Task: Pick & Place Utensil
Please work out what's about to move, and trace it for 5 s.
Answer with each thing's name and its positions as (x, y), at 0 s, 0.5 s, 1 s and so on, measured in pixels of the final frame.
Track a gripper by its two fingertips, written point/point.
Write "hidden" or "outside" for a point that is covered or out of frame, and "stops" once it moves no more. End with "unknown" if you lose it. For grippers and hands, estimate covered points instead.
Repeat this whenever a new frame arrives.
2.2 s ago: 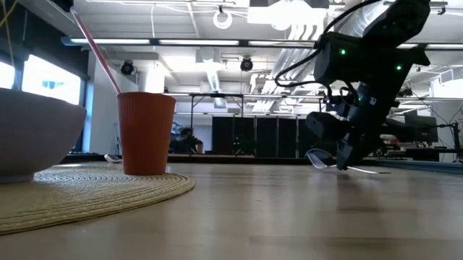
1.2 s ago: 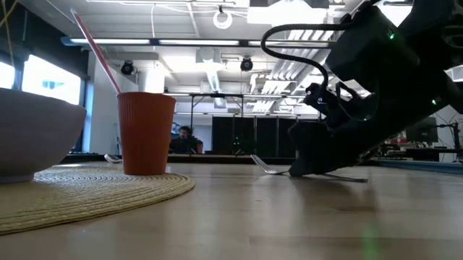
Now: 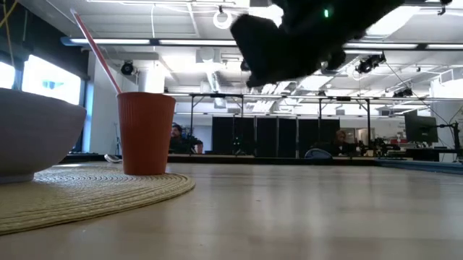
metal fork: (266, 79) (245, 27) (247, 4) hidden hidden hidden hidden hidden hidden hidden hidden
robot's right gripper: (251, 86)/(253, 86) (234, 30)/(236, 30) (236, 4)/(238, 4) outside outside outside outside outside outside outside outside

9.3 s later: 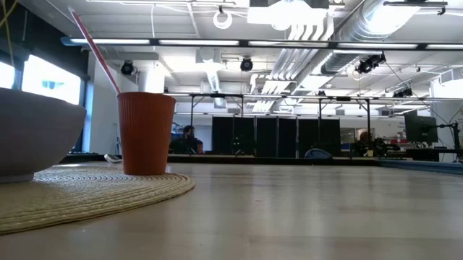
metal fork: hidden hidden (13, 16) (19, 47) (31, 71) (50, 82) (62, 89) (64, 93) (66, 96) (67, 98) (68, 99)
robot's left gripper: outside outside outside (78, 31)/(78, 31) (86, 43)/(86, 43) (112, 48)/(112, 48) (135, 65)/(135, 65) (129, 70)/(128, 70) (124, 79)/(123, 79) (123, 80)/(122, 79) (125, 79)/(118, 75)

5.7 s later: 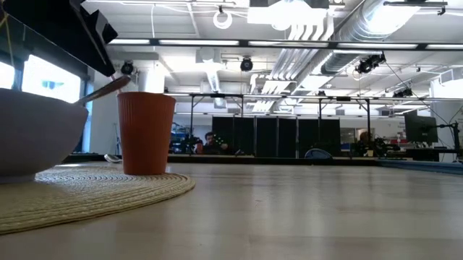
robot's left gripper: (109, 71)/(100, 65) outside (177, 10)/(180, 4) (147, 83)/(153, 81) (128, 128)/(135, 127) (127, 145)/(145, 143) (119, 157)/(136, 157) (119, 160)/(130, 160) (118, 164)/(125, 163) (117, 164)/(118, 164) (113, 162)/(120, 162)

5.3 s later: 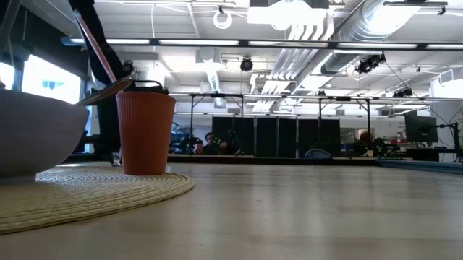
metal spoon: (120, 159) (122, 157) hidden (155, 72) (165, 12) hidden hidden hidden hidden hidden hidden
robot's left gripper: (112, 165)/(119, 165) (116, 163)/(117, 163) (130, 139)/(131, 139) (158, 75)/(159, 75) (161, 17)/(162, 16) outside outside outside outside outside outside

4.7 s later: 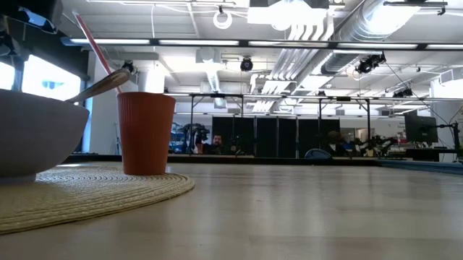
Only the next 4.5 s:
robot's left gripper: outside outside outside (33, 44)/(12, 32) outside outside outside outside (130, 34)/(135, 28) (124, 78)/(130, 76)

